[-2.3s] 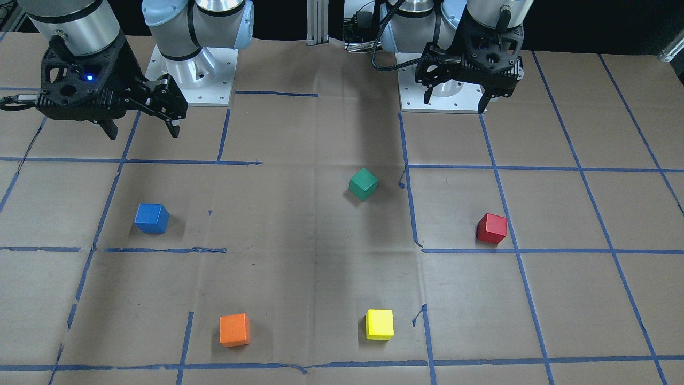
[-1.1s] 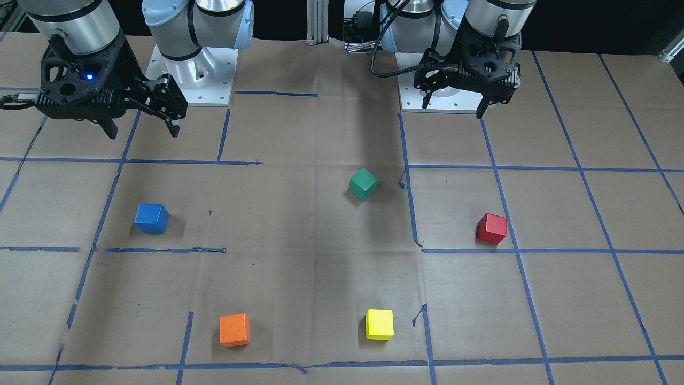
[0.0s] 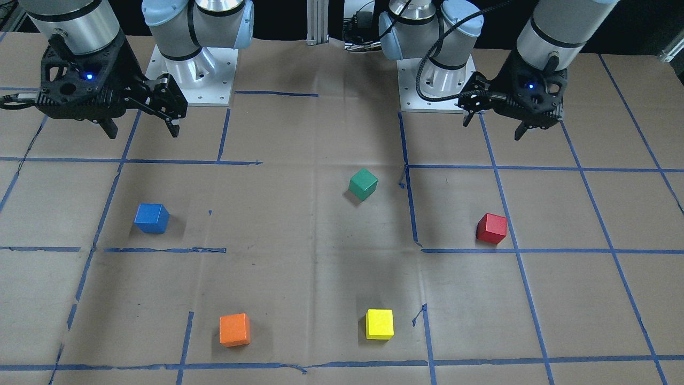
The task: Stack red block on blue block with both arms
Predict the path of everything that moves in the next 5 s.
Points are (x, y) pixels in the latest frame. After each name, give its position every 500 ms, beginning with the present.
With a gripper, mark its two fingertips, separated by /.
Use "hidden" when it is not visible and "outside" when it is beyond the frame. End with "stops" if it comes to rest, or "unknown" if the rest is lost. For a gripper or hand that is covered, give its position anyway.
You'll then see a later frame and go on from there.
red block: (492, 228) (492, 228) (492, 228) (492, 228) (492, 228) (492, 228) (464, 229) (413, 231) (361, 234) (334, 242) (314, 252)
robot's left gripper: (511, 135)/(465, 123) (522, 166)/(480, 151) (531, 209)/(491, 192) (522, 234)/(485, 218) (510, 239)/(475, 224) (508, 240)/(476, 226) (500, 228)/(480, 222) (473, 223)/(450, 220) (383, 233)/(359, 231) (324, 257)/(301, 254) (319, 255)/(297, 253)

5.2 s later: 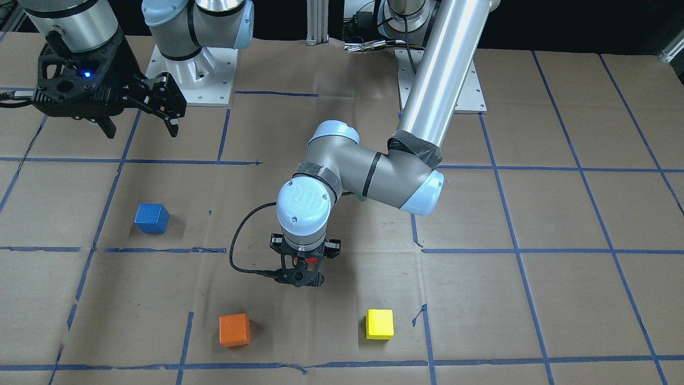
robot's left gripper: (319, 255)/(296, 253) (322, 257)/(290, 254) (328, 248)/(285, 244) (403, 198)/(353, 192) (495, 115)/(442, 105) (510, 111)/(457, 101) (518, 115)/(465, 106) (517, 117)/(464, 108) (509, 115)/(456, 105) (495, 115)/(442, 106) (493, 115)/(441, 107)
robot's right gripper: (174, 134)/(117, 135) (173, 133)/(116, 134) (173, 132)/(116, 133) (172, 133)/(115, 133) (185, 142)/(128, 142) (261, 175)/(209, 175) (325, 208)/(279, 208) (329, 234)/(286, 234) (326, 249)/(287, 246) (323, 253)/(287, 250) (315, 254)/(292, 252)

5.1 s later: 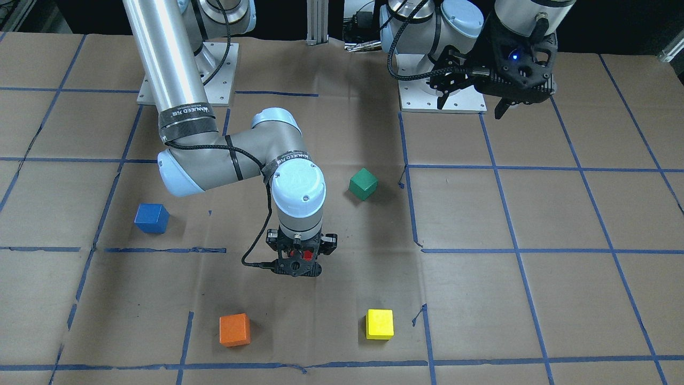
red block: (305, 252) (282, 245) (241, 232) (165, 212) (139, 200) (133, 193) (135, 200) (138, 208) stops
robot's right gripper: (315, 255)/(292, 253) (310, 244)/(284, 241) (262, 241)/(234, 238) (187, 220)/(158, 219) (140, 193)/(114, 192) (150, 195)/(126, 194) (151, 207)/(127, 207) (154, 213)/(129, 213) stops

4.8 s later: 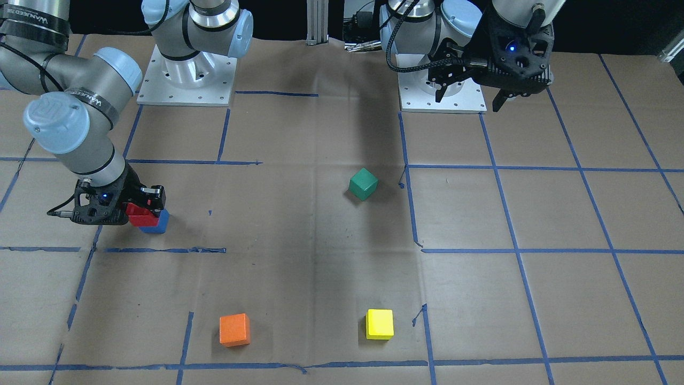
robot's left gripper: (491, 108)/(439, 100) (492, 105)/(440, 97) (490, 84)/(439, 75) (490, 105)/(440, 97) (493, 118)/(442, 110) (508, 120)/(453, 114) (509, 125)/(454, 118) (506, 121)/(452, 115) stops
robot's right gripper: (158, 214)/(134, 214) (158, 214)/(134, 213) (158, 214)/(134, 212) (157, 214)/(134, 212) (157, 213)/(133, 212) (160, 213)/(125, 210) (156, 208)/(114, 205) (149, 176)/(104, 173) (166, 139)/(113, 139) (166, 119)/(111, 119) (162, 132)/(105, 133)

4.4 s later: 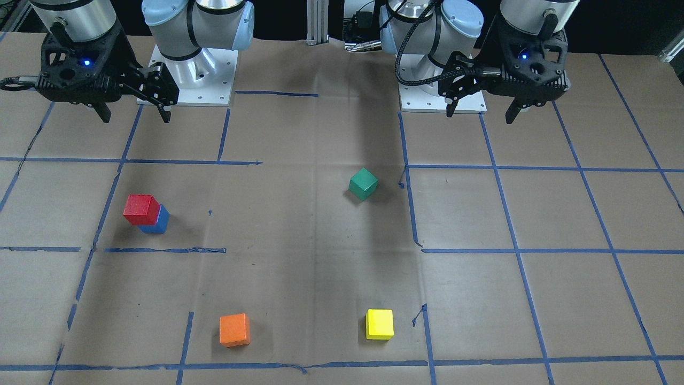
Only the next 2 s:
robot's right gripper: (167, 121)/(112, 120) (161, 131)/(103, 131) (173, 134)/(116, 136) (177, 137)/(122, 139) (177, 138)/(122, 139)

